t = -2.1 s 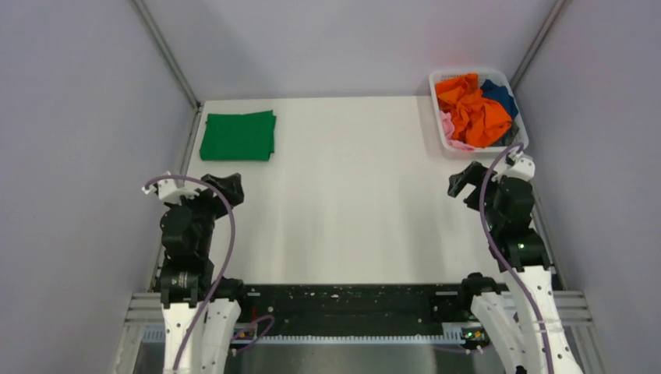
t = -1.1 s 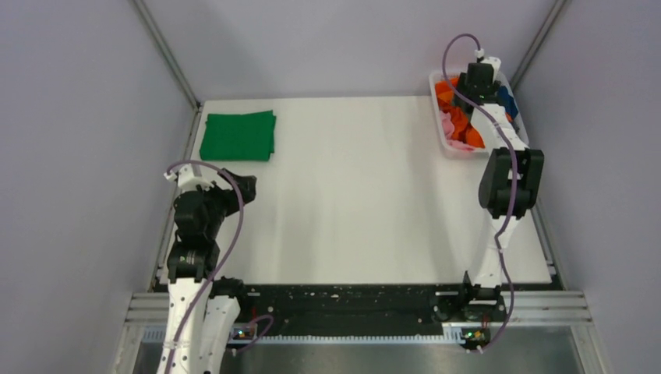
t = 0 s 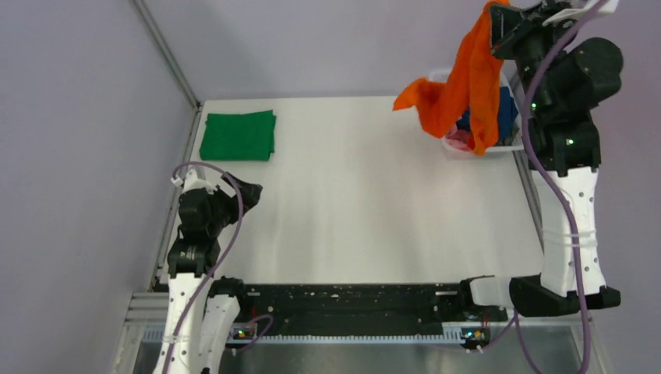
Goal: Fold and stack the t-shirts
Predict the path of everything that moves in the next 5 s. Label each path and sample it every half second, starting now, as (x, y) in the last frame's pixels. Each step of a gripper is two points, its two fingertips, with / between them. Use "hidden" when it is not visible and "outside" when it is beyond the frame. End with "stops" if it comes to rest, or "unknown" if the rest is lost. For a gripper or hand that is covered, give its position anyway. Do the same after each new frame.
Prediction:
orange t-shirt: (462, 85) (413, 148) (392, 191) (379, 222) (380, 222) (381, 213) (380, 195) (392, 228) (372, 228) (359, 225) (360, 223)
robot's left gripper: (239, 203)/(259, 186) (249, 209)/(268, 195) (278, 227)/(296, 211) (322, 213)/(335, 207) (357, 216)/(357, 216) (320, 172)/(320, 172) (245, 156)/(245, 156) (272, 135)/(272, 135) (273, 186)/(300, 179) (263, 195)/(290, 183) (272, 212)/(296, 199)
robot's right gripper: (489, 5)/(490, 5) (414, 59)/(415, 59) (424, 198)/(425, 198) (450, 198)/(450, 198) (457, 201)/(457, 201) (460, 171)/(461, 171) (543, 165)/(543, 164) (531, 104)/(531, 104) (416, 152)/(440, 154) (415, 154)/(444, 158) (405, 190)/(432, 195)

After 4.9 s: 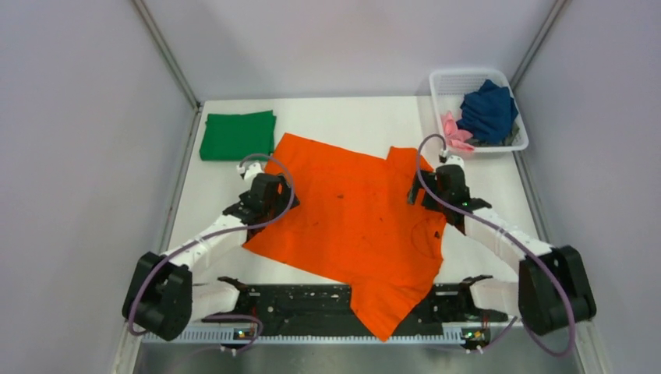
orange t-shirt: (359, 225) (360, 217) (360, 200) (357, 199) (359, 197) (364, 199) stops
robot's left gripper: (270, 210)/(294, 197) (275, 204)/(297, 190) (276, 205)/(298, 191) (240, 228)/(260, 207) (240, 240)/(260, 219) (254, 251)/(272, 234) (263, 243)/(274, 233) (262, 247)/(271, 239) (267, 253)/(275, 247) (270, 247)/(270, 247) (267, 246)/(267, 246)
robot's right gripper: (409, 194)/(436, 200) (400, 161)/(426, 165) (402, 139)/(428, 141) (376, 202)/(405, 200) (391, 217)/(417, 224) (409, 213)/(437, 221) (415, 228)/(443, 237) (408, 239)/(437, 247) (407, 236)/(436, 244) (395, 265)/(425, 264) (410, 287)/(424, 285)

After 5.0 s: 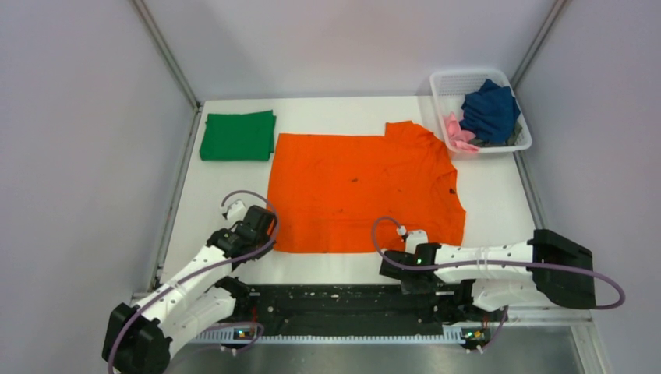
orange t-shirt: (368, 197) (367, 199) (364, 201) (363, 191) (360, 186) stops
robot's left gripper: (267, 246)/(267, 246) (267, 254)/(267, 254) (265, 246)/(265, 246) (263, 213)/(263, 213) (262, 199)/(262, 199) (263, 189)/(263, 189) (255, 194)/(278, 178) (259, 211)/(283, 196) (265, 206)/(289, 193) (265, 206)/(289, 193) (273, 208)/(297, 196)
robot's right gripper: (411, 287)/(423, 285) (412, 297)/(413, 297) (413, 279)/(414, 279) (414, 224)/(414, 224) (415, 196)/(416, 196) (418, 180)/(419, 180) (420, 166)/(445, 160) (415, 170)/(448, 170) (412, 182)/(444, 181) (416, 184)/(448, 184) (411, 182)/(442, 186)

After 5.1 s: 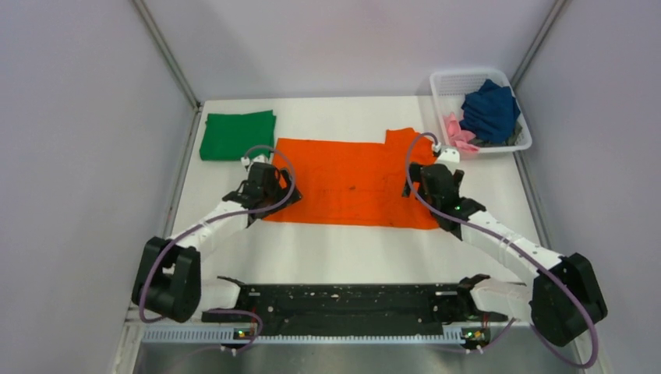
orange t-shirt: (358, 183) (359, 183) (358, 187) (358, 187) (359, 189) (359, 203) (361, 216) (362, 224) stops
robot's left gripper: (276, 207)/(300, 195) (288, 203)/(310, 190) (282, 210)/(304, 197) (282, 211)/(304, 197) (282, 215)/(304, 201) (288, 243)/(311, 230) (270, 256)/(294, 241) (245, 205)/(269, 187) (256, 190)/(274, 179) (262, 188)/(270, 183) (269, 185)/(269, 185)
robot's right gripper: (409, 182)/(440, 187) (412, 196)/(440, 203) (422, 178)/(450, 188) (403, 211)/(429, 219) (416, 210)/(442, 221) (422, 236)/(445, 253) (436, 234)/(456, 256) (422, 187)/(450, 201) (395, 148)/(423, 152) (392, 145)/(419, 146) (389, 154)/(406, 152)

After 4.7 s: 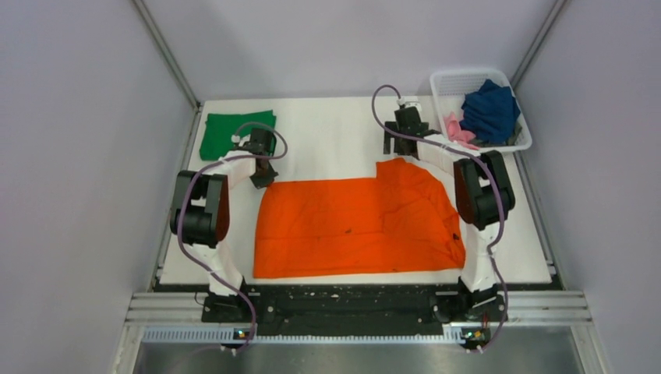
orange t-shirt: (362, 224) (362, 224) (362, 224) (362, 226) (362, 233) (360, 238) stops
robot's left gripper: (268, 185)/(268, 185) (270, 186)/(270, 186) (271, 187)/(271, 187) (270, 189)/(270, 189) (271, 199)/(271, 199) (268, 207)/(268, 207) (261, 220)/(265, 218) (257, 225)/(279, 209) (275, 232)/(298, 218) (270, 233)/(293, 220) (291, 221)/(317, 213)
robot's right gripper: (389, 149)/(413, 149) (390, 155)/(403, 154) (399, 161)/(399, 161) (409, 166)/(409, 166) (414, 193)/(415, 193) (413, 215)/(414, 215) (415, 232)/(418, 233) (401, 226)/(425, 231) (373, 234)/(397, 232) (364, 267)/(386, 255) (392, 227)/(421, 230)

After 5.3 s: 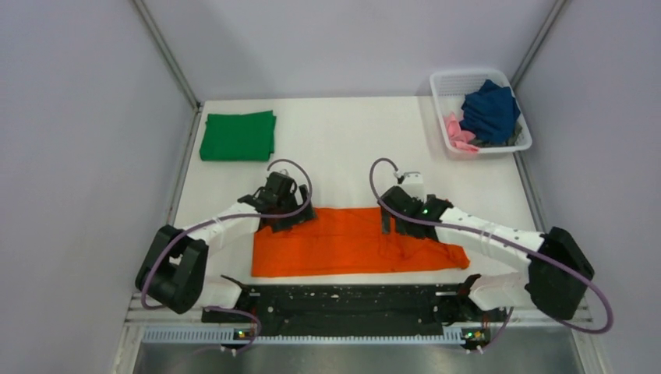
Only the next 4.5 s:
orange t-shirt: (357, 241) (357, 240) (355, 240) (353, 241) (344, 228) (359, 206) (363, 195) stops
robot's left gripper: (291, 226)/(316, 217) (288, 224)/(312, 213) (285, 225)/(309, 213) (284, 227)/(308, 215) (289, 237)/(311, 222) (340, 244)/(360, 226) (355, 240)/(379, 226) (327, 270)/(346, 265) (345, 275)/(346, 274) (345, 275)/(345, 275)
robot's right gripper: (391, 224)/(422, 222) (402, 240)/(433, 237) (436, 243)/(468, 256) (400, 236)/(427, 247) (382, 190)/(407, 199) (344, 141)/(367, 142) (338, 125)/(361, 128) (383, 213)/(410, 214) (396, 240)/(420, 245) (401, 262)/(405, 263)

